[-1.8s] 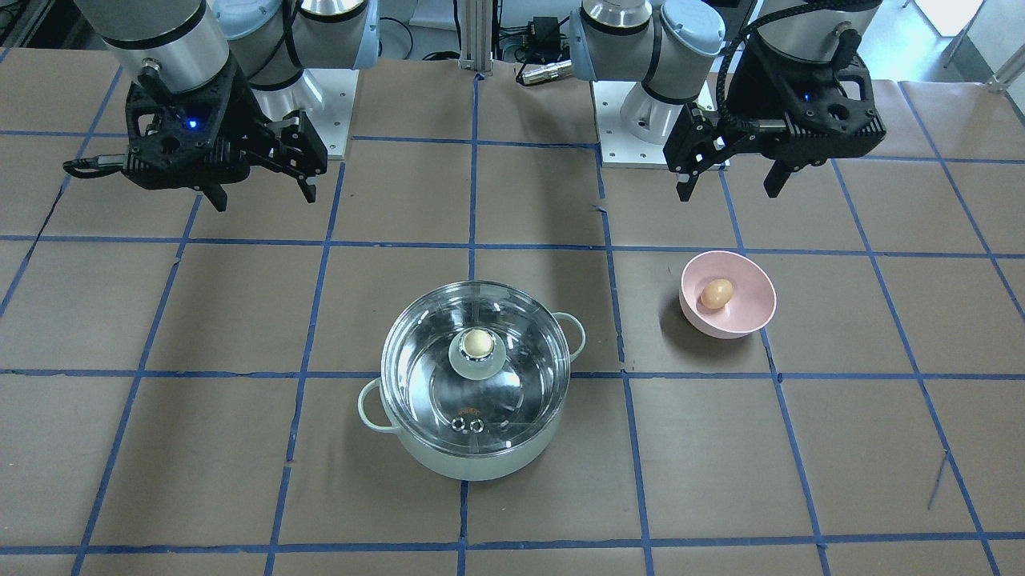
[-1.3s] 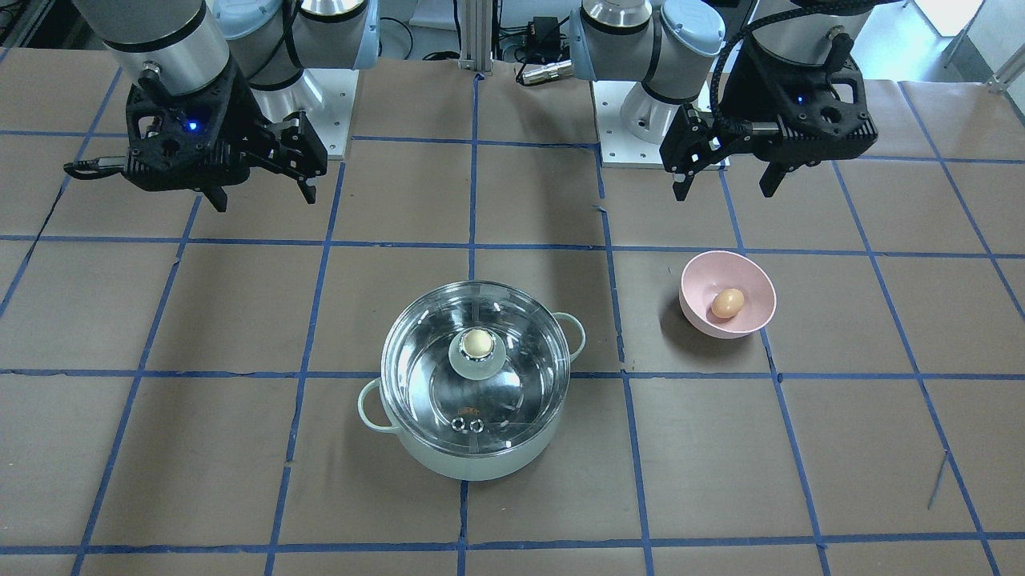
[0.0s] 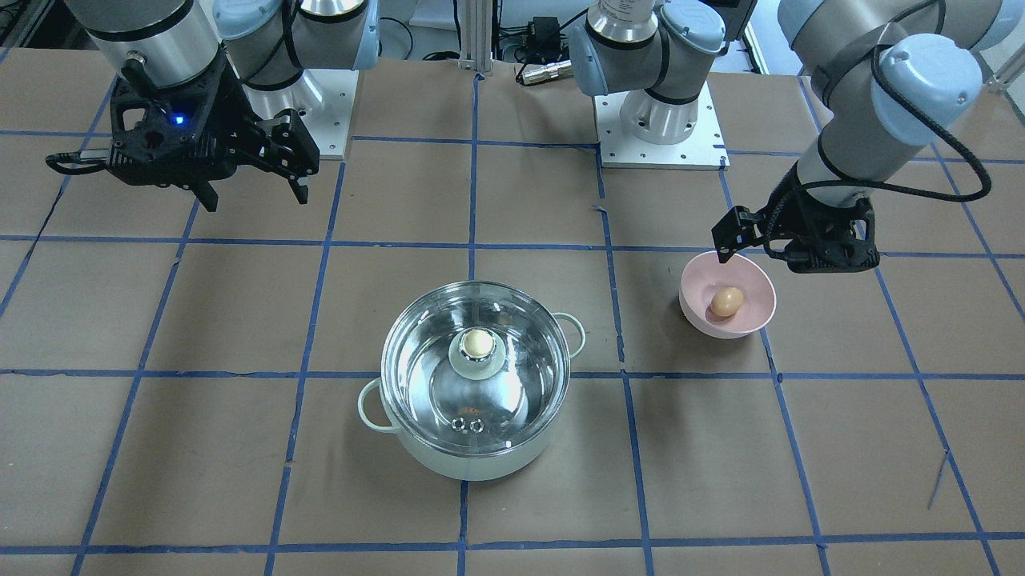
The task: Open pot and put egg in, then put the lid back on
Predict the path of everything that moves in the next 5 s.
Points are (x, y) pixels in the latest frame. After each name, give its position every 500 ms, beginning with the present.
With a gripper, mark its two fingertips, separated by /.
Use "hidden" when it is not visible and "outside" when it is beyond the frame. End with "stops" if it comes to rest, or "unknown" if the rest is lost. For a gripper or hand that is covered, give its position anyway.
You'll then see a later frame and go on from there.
robot's left gripper: (783, 257)/(722, 259) (771, 275)/(715, 277) (766, 289)/(711, 287) (760, 301)/(705, 293) (756, 303)/(703, 293) (755, 305)/(703, 294) (753, 306)/(701, 293) (747, 304)/(696, 291) (743, 303)/(693, 290) stops

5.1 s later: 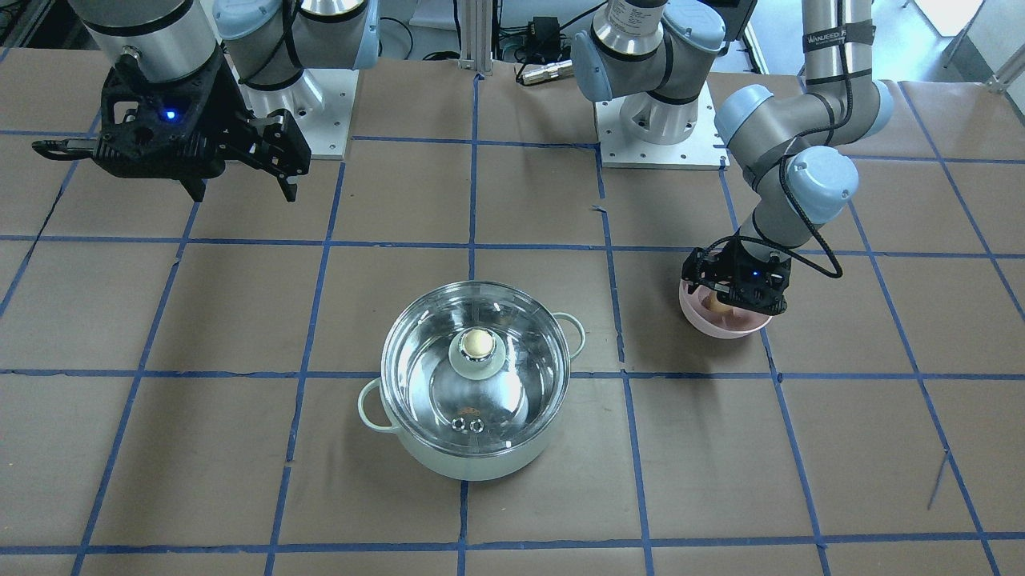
glass pot lid: (476, 365) (476, 365) (476, 365) (476, 365) (476, 365) (476, 365) (475, 364) (474, 363) (473, 362) (387, 295) (285, 220)
brown egg: (719, 304) (716, 303) (713, 301) (717, 299) (729, 295) (742, 291) (750, 287) (753, 283) (755, 279) (717, 285) (638, 311)
robot's left gripper: (737, 302)/(691, 290) (728, 302)/(695, 293) (723, 302)/(698, 295) (722, 303)/(697, 297) (734, 300)/(707, 293) (758, 292)/(730, 284) (765, 289)/(735, 281) (765, 284)/(736, 278) (767, 280)/(738, 275) (750, 277)/(719, 273) (650, 311)/(617, 310)
robot's right gripper: (290, 195)/(205, 194) (285, 200)/(198, 199) (295, 220)/(209, 219) (374, 301)/(291, 306) (483, 330)/(409, 332) (501, 336)/(435, 335) (505, 358)/(443, 356) (499, 361)/(453, 360) (493, 354)/(454, 354) (411, 269)/(367, 270) (286, 199)/(241, 202)

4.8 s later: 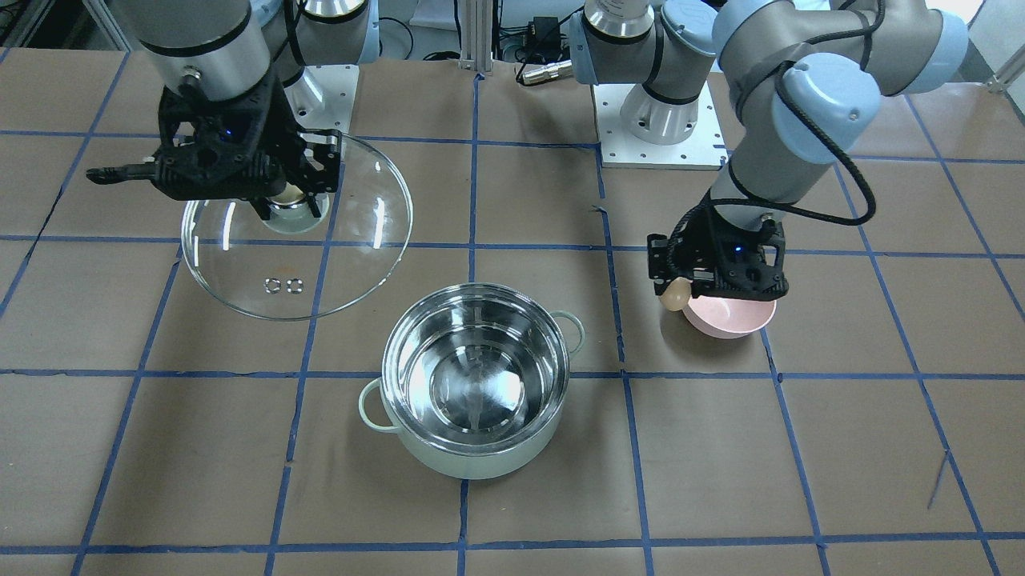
glass pot lid: (298, 226) (268, 212) (259, 207) (264, 207) (274, 212) (369, 278) (457, 341) (469, 356) (475, 363) stops
brown egg: (676, 294) (586, 333) (544, 355) (536, 365) (528, 374) stops
robot's left gripper: (694, 292)/(663, 289) (593, 333)/(560, 333) (546, 349)/(514, 348) (551, 348)/(503, 345) (702, 281)/(630, 279) (775, 180)/(698, 177) (753, 194)/(672, 189) (785, 177)/(703, 178) (793, 178)/(714, 181) stops
robot's right gripper: (321, 213)/(275, 215) (271, 194)/(226, 198) (279, 188)/(234, 193) (284, 188)/(239, 193) (287, 190)/(242, 195) (353, 247)/(308, 255) (474, 323)/(434, 330) (494, 346)/(456, 354) stops

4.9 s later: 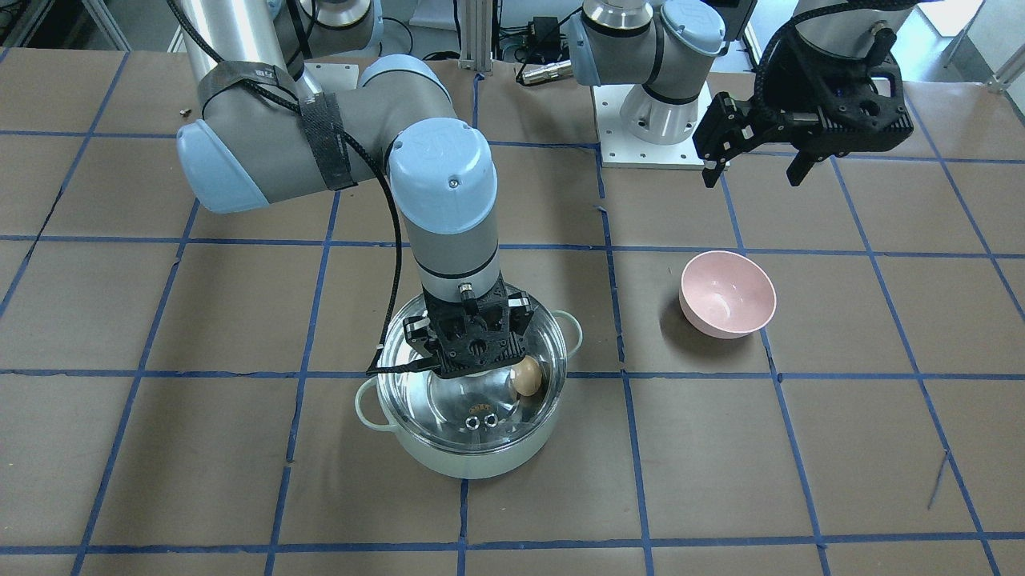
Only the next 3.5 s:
robot's right gripper: (492, 353)/(455, 361) (496, 356)/(454, 364) (484, 285)/(408, 298) (377, 171)/(296, 180) (339, 164)/(259, 167) (336, 162)/(255, 162) (345, 161)/(265, 163) (346, 160)/(266, 162)

